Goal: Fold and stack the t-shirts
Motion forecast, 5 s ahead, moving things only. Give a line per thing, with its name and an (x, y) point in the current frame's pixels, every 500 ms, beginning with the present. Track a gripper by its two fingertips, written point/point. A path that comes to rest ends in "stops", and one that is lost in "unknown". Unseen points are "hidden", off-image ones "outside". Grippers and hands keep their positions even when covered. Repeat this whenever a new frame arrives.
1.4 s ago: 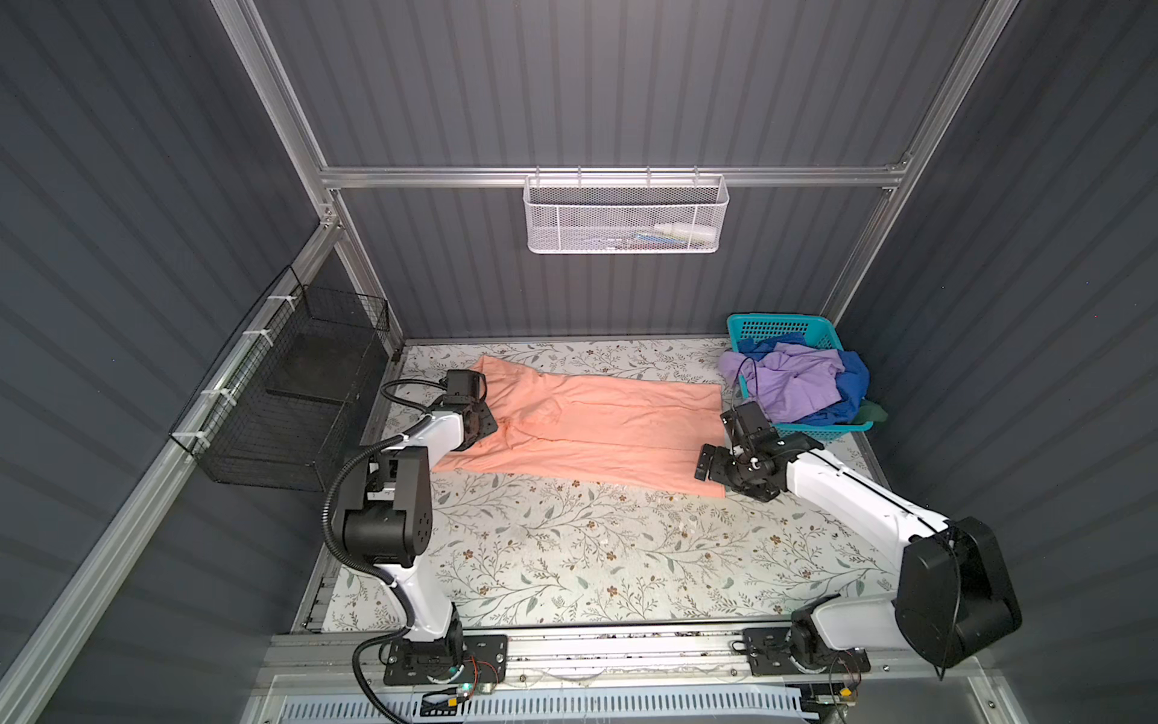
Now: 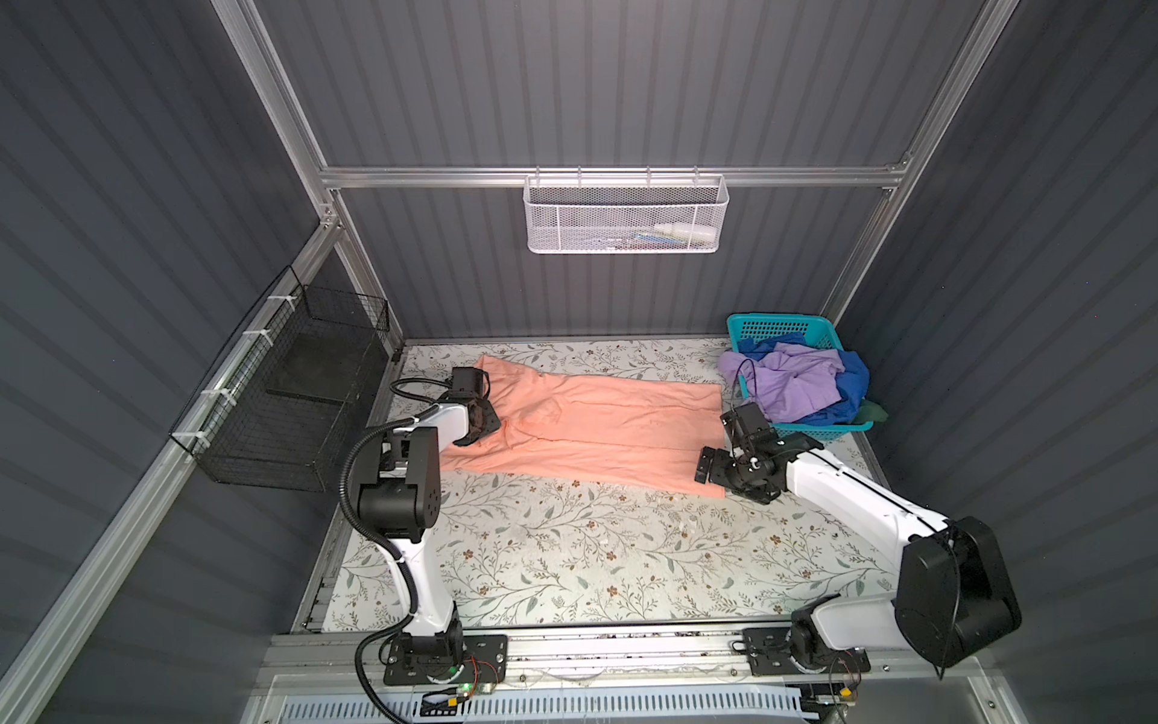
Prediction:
robot's left gripper: (472, 431)/(487, 423) (479, 419)/(482, 417) (463, 431)/(474, 424) (469, 429)/(478, 422) (476, 427)/(484, 421) (482, 426)/(482, 426) (479, 410)/(480, 409) (477, 410)/(478, 409) (448, 408)/(474, 392) (427, 448)/(455, 431) (439, 443)/(452, 435)
robot's right gripper: (697, 474)/(741, 489) (698, 475)/(742, 490) (699, 475)/(742, 490) (684, 471)/(728, 483) (673, 472)/(717, 482) (672, 474)/(716, 484) (641, 461)/(680, 461) (565, 432)/(591, 425) (533, 455)/(556, 445) (579, 467)/(604, 461) (596, 468)/(621, 464)

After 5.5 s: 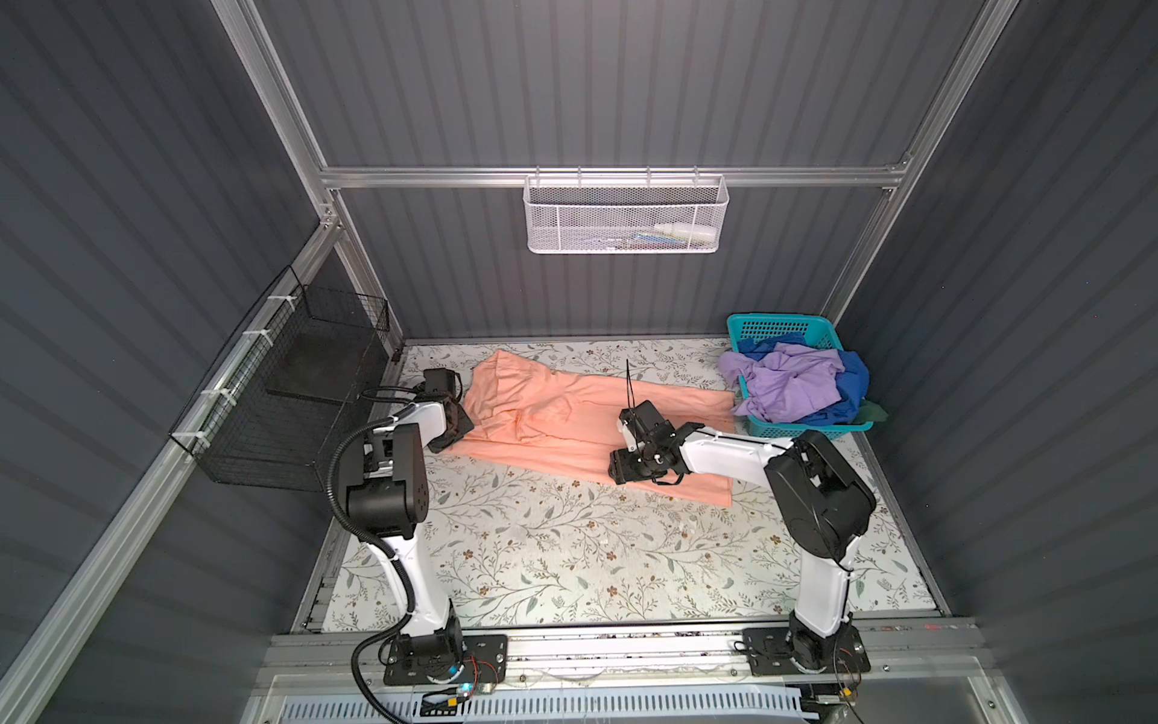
peach t-shirt: (592, 427) (601, 443) (603, 454) stops
robot's left gripper: (449, 435)/(450, 435) (449, 456)/(458, 450) (464, 447)/(483, 436) (441, 457)/(481, 433) (446, 468)/(484, 443) (446, 467)/(485, 441) (448, 468)/(486, 444) (460, 449)/(493, 430) (502, 447)/(525, 436) stops
robot's right gripper: (610, 475)/(634, 472) (628, 493)/(651, 490) (626, 503)/(654, 494) (551, 490)/(574, 475) (538, 485)/(556, 470) (551, 472)/(552, 472) (568, 442)/(569, 442) (580, 436)/(580, 436) (580, 440)/(581, 440) (590, 451)/(591, 450) (589, 450)/(590, 449)

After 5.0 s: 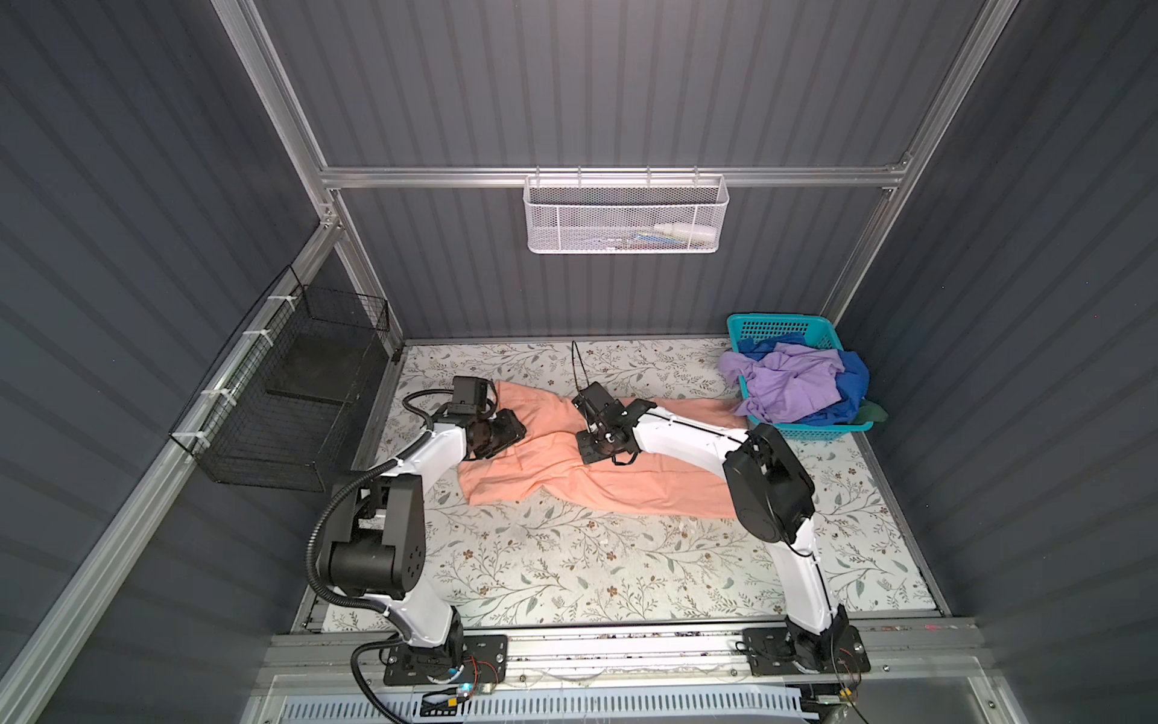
robot's left gripper: (508, 441)/(526, 430) (518, 444)/(535, 434) (518, 448)/(535, 438) (531, 447)/(538, 442) (529, 450)/(535, 447) (520, 455)/(531, 450) (529, 456)/(535, 452) (533, 454)/(534, 454) (526, 411)/(527, 410) (505, 406)/(530, 397) (487, 446)/(529, 434)
robot's right gripper: (589, 449)/(590, 449) (593, 455)/(593, 454) (594, 458)/(595, 457) (594, 458)/(595, 458) (594, 457)/(595, 457) (594, 457)/(595, 457) (594, 457)/(595, 457) (594, 457)/(595, 457) (594, 442)/(595, 442) (580, 429)/(601, 423) (624, 438)/(654, 434)

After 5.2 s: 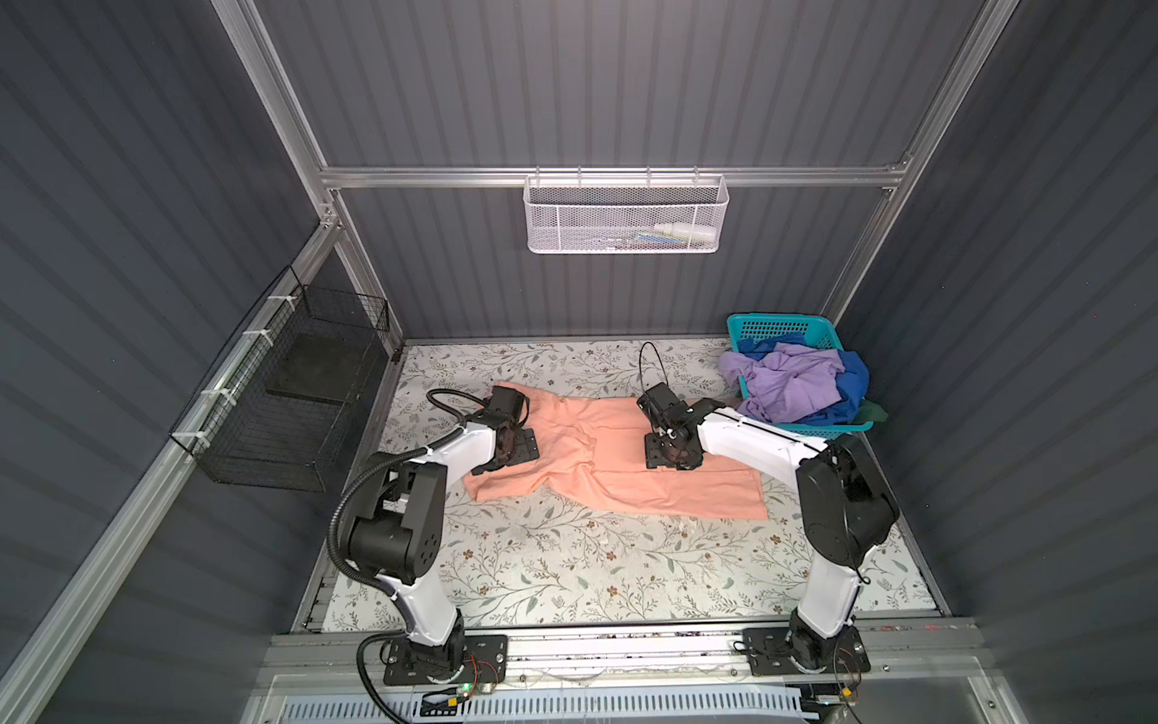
robot's left gripper: (485, 462)/(526, 451) (474, 437)/(512, 425) (470, 400)/(509, 394) (512, 415)/(550, 410) (536, 390)/(559, 387) (567, 374)/(588, 373) (597, 366)/(625, 371) (583, 344)/(617, 351) (556, 405)/(596, 407) (547, 508)/(583, 513) (549, 575)/(586, 581)
robot's right gripper: (651, 459)/(680, 458) (661, 468)/(688, 470) (657, 468)/(684, 470) (656, 458)/(675, 460) (648, 461)/(649, 461) (601, 494)/(603, 494) (597, 499)/(620, 496) (644, 519)/(673, 518) (689, 556)/(717, 560) (689, 553)/(710, 557) (677, 542)/(695, 545)

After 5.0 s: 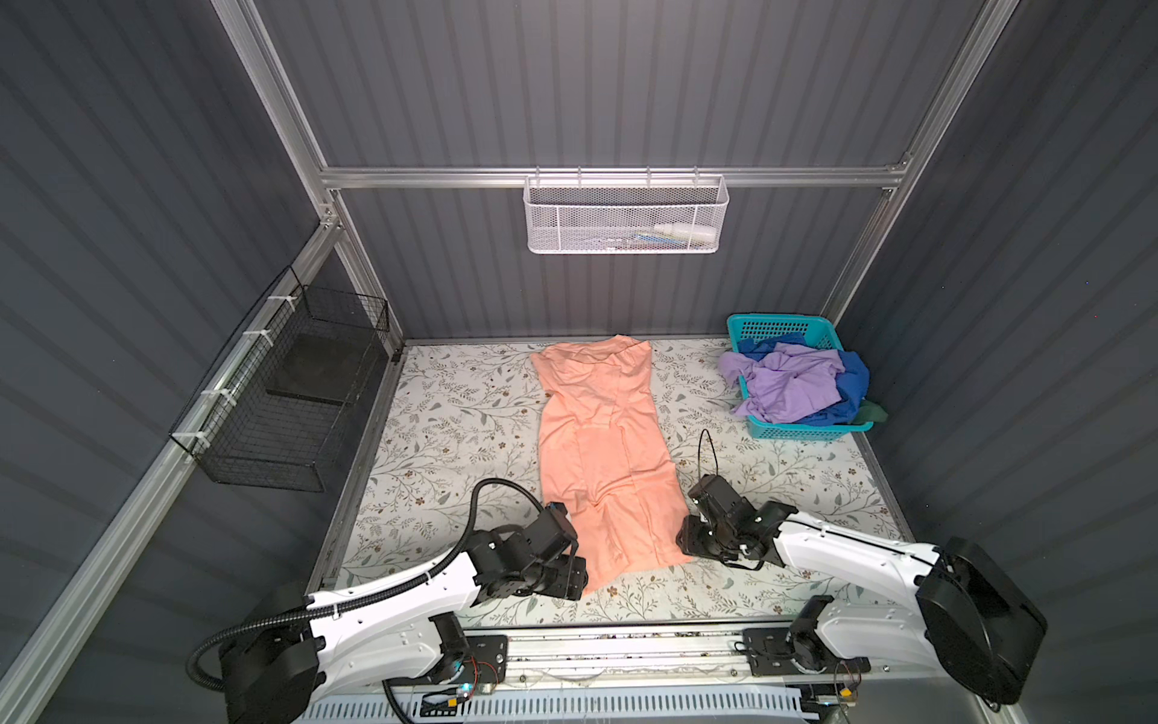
peach t-shirt: (610, 465) (606, 464) (606, 468) (608, 468) (606, 455) (606, 436) (604, 427) stops
robot's left gripper: (549, 574)/(586, 581) (572, 583)/(591, 586) (568, 581)/(569, 581) (556, 560)/(558, 560) (552, 528)/(553, 528) (540, 471)/(541, 470) (547, 431)/(548, 431) (527, 427)/(558, 419) (509, 408)/(551, 398) (513, 481)/(548, 469) (528, 500)/(553, 488)
robot's right gripper: (677, 542)/(695, 545) (680, 555)/(689, 556) (680, 553)/(682, 553) (678, 550)/(680, 550) (672, 511)/(674, 512) (662, 461)/(664, 461) (654, 427)/(655, 428) (648, 419)/(669, 430) (664, 432)/(693, 448) (662, 479)/(685, 494) (661, 476)/(677, 488)

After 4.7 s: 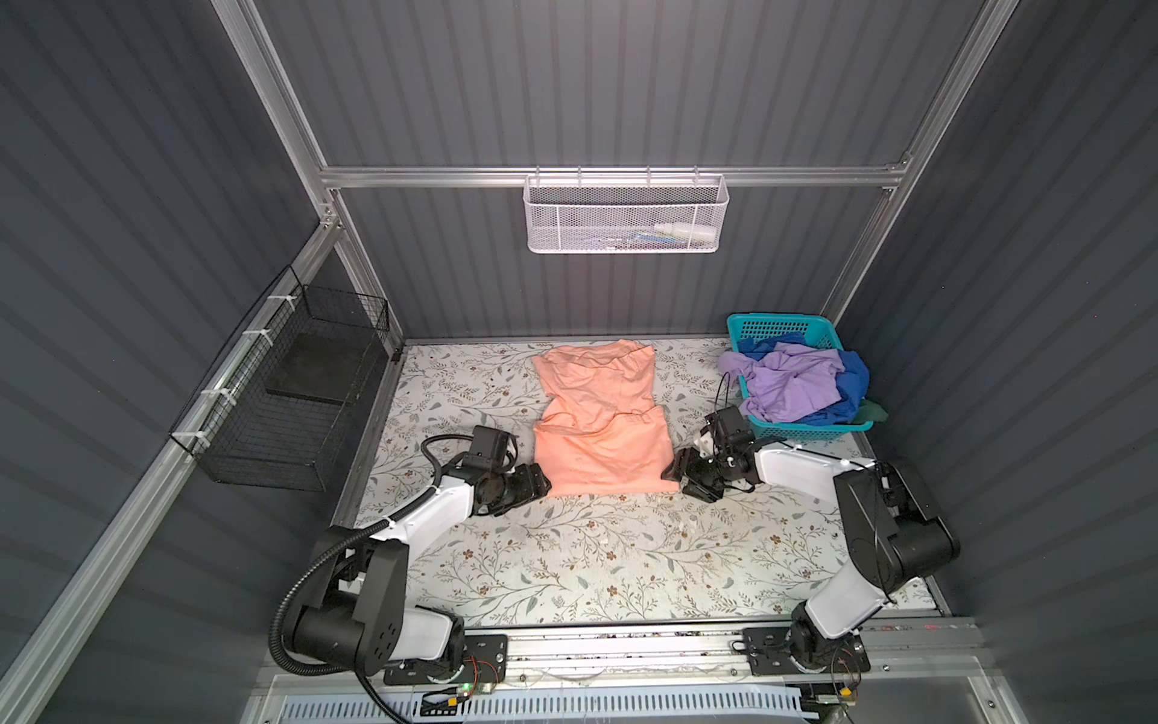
peach t-shirt: (603, 422) (603, 422) (604, 419) (603, 427) (601, 440) (599, 452) stops
robot's left gripper: (521, 499)/(550, 486) (533, 495)/(554, 484) (549, 480)/(550, 480) (546, 453)/(547, 452) (534, 467)/(535, 467) (529, 474)/(530, 473) (534, 464)/(534, 464) (533, 456)/(534, 455) (536, 429)/(538, 429) (518, 408)/(555, 395) (520, 411)/(557, 401)
robot's right gripper: (662, 477)/(682, 491) (660, 476)/(674, 487) (665, 483)/(666, 484) (666, 462)/(667, 463) (670, 480)/(671, 480) (675, 494)/(676, 495) (672, 487)/(674, 488) (658, 457)/(659, 457) (655, 442)/(657, 443) (647, 409)/(680, 423) (648, 433)/(676, 443)

